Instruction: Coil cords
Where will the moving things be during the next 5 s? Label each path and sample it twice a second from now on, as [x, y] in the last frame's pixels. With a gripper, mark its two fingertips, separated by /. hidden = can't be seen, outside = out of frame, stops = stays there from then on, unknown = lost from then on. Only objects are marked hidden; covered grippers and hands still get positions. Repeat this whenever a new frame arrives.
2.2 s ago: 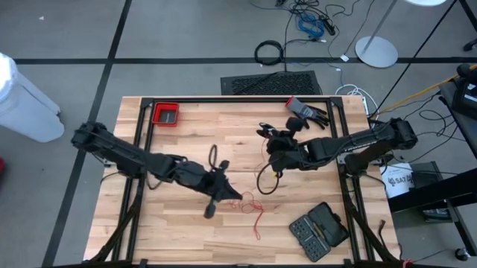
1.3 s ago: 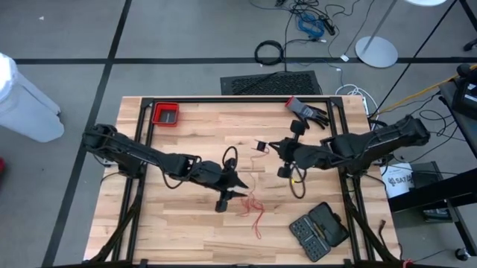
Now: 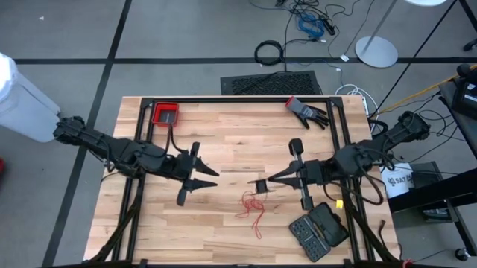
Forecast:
black spool: [261, 186] [263, 194] [263, 197] [257, 184] [253, 179] [252, 179] [252, 178] [252, 177] [249, 175] [238, 174] [228, 184]
robot's left gripper: [220, 175]/[218, 185] [220, 185]/[217, 194] [232, 194]/[230, 204] [247, 189]/[247, 198] [248, 181]/[249, 190] [248, 180]/[249, 189] [247, 179]/[248, 183] [248, 183]/[248, 184] [247, 181]/[247, 181] [234, 181]/[234, 181] [222, 193]/[222, 194]
robot's right gripper: [269, 180]/[269, 180] [282, 210]/[282, 210] [268, 183]/[268, 183] [264, 179]/[264, 179] [259, 171]/[259, 171] [259, 171]/[259, 171] [259, 171]/[259, 171] [261, 172]/[261, 171] [265, 172]/[265, 166] [259, 175]/[259, 167] [249, 182]/[248, 175]

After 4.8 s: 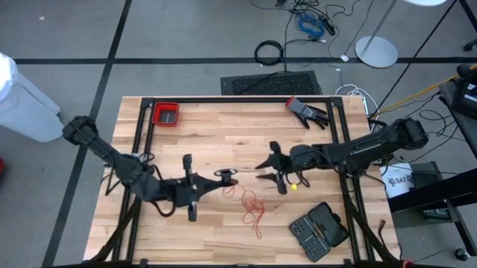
black spool: [227, 177] [229, 192] [229, 196] [229, 196] [229, 196] [229, 196] [229, 197] [227, 197] [223, 195] [219, 189] [220, 189]
robot's left gripper: [223, 184]/[223, 185] [223, 200]/[222, 201] [222, 201]/[222, 202] [222, 202]/[222, 202] [222, 202]/[222, 202] [222, 202]/[222, 202] [222, 202]/[222, 202] [221, 203]/[221, 204] [216, 200]/[216, 201] [215, 191]/[215, 192] [215, 194]/[215, 194]
robot's right gripper: [256, 178]/[255, 171] [237, 192]/[235, 185] [228, 206]/[225, 199] [229, 203]/[226, 197] [229, 199]/[228, 199] [230, 200]/[230, 199] [230, 198]/[229, 196] [235, 188]/[235, 188] [256, 175]/[256, 175] [262, 182]/[262, 182] [265, 192]/[265, 192]

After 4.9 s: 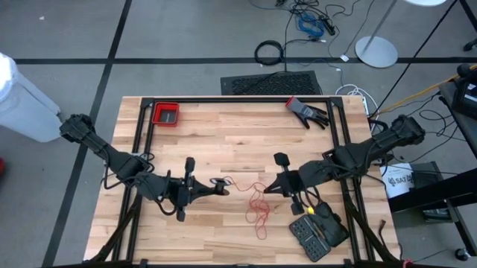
black spool: [220, 187] [221, 199] [221, 191] [221, 187] [224, 187] [230, 192] [238, 198] [242, 212] [236, 213] [228, 213] [230, 204]
thin red cord: [255, 206] [255, 208] [255, 208] [255, 208] [258, 211] [261, 216] [262, 221] stops
robot's left gripper: [215, 191]/[215, 192] [214, 204]/[214, 204] [216, 197]/[215, 198] [215, 196]/[215, 196] [219, 190]/[218, 190] [222, 190]/[222, 191] [233, 201]/[232, 201] [237, 213]/[237, 213] [227, 213]/[227, 213] [217, 218]/[217, 219] [217, 211]/[216, 212]
robot's right gripper: [264, 192]/[264, 192] [268, 189]/[268, 189] [272, 197]/[272, 197] [279, 204]/[279, 204] [275, 203]/[275, 203] [270, 206]/[270, 206] [267, 211]/[267, 211] [260, 212]/[260, 212] [275, 223]/[275, 223] stops

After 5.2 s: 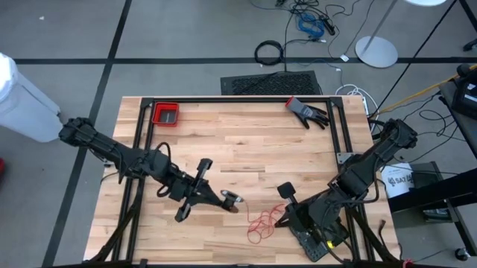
black spool: [230, 201] [233, 196] [240, 198] [248, 200] [254, 204] [255, 215] [252, 209] [243, 202] [227, 199] [211, 197] [205, 197]
thin red cord: [263, 223] [262, 223] [262, 225] [262, 226] [262, 227] [259, 227] [260, 230] [259, 232] [255, 230] [250, 229] [249, 229]
robot's left gripper: [222, 204]/[222, 205] [226, 199]/[225, 200] [229, 191]/[229, 191] [239, 196]/[239, 197] [248, 206]/[248, 207] [249, 217]/[249, 217] [249, 212]/[248, 213] [239, 195]/[238, 195] [229, 188]/[229, 189] [205, 200]/[204, 201] [198, 202]/[198, 203]
robot's right gripper: [275, 226]/[275, 226] [272, 228]/[272, 228] [270, 231]/[270, 231] [266, 233]/[266, 233] [260, 221]/[260, 221] [251, 217]/[251, 217] [256, 225]/[255, 223] [274, 236]/[270, 229] [255, 213]/[253, 205] [221, 213]/[219, 206] [208, 218]/[207, 211]

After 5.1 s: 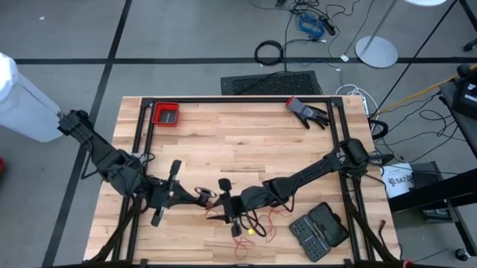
black spool: [204, 197] [204, 197] [204, 197] [203, 197] [205, 193] [215, 194] [226, 201] [232, 209] [238, 214] [237, 218] [233, 224]
robot's left gripper: [198, 202]/[198, 202] [198, 202]/[198, 202] [198, 202]/[198, 202] [197, 201]/[197, 201] [199, 196]/[199, 197] [210, 199]/[209, 200] [221, 198]/[221, 199] [225, 214]/[225, 214] [231, 214]/[231, 215] [230, 218]/[230, 218] [228, 222]/[228, 222]
robot's right gripper: [207, 218]/[206, 211] [206, 220]/[205, 215] [205, 217]/[205, 217] [221, 211]/[221, 211] [233, 214]/[233, 214] [235, 205]/[235, 205] [241, 204]/[241, 204] [242, 205]/[242, 205] [235, 204]/[235, 204] [233, 202]/[233, 202] [231, 205]/[231, 204]

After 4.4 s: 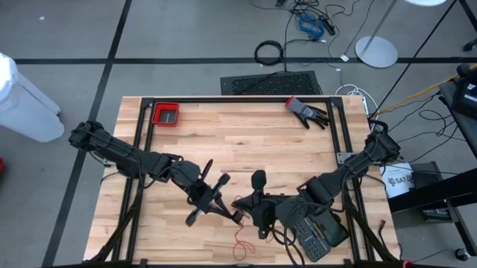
black spool: [238, 217] [234, 223] [230, 229] [228, 234] [224, 231] [222, 226] [222, 222] [220, 218] [221, 212] [222, 208] [220, 211]
robot's left gripper: [231, 217]/[230, 217] [228, 221]/[228, 222] [223, 229]/[222, 229] [218, 235]/[217, 236] [214, 231]/[213, 231] [211, 228]/[211, 228] [213, 223]/[212, 223] [209, 220]/[209, 220] [213, 214]/[213, 214] [215, 209]/[214, 209] [212, 214]/[212, 214]
robot's right gripper: [233, 203]/[233, 203] [231, 204]/[231, 204] [230, 211]/[229, 208] [233, 210]/[232, 206] [238, 213]/[237, 209] [229, 219]/[228, 215] [225, 223]/[223, 214] [225, 221]/[223, 215] [227, 220]/[227, 219] [245, 232]/[245, 232] [250, 237]/[250, 237]

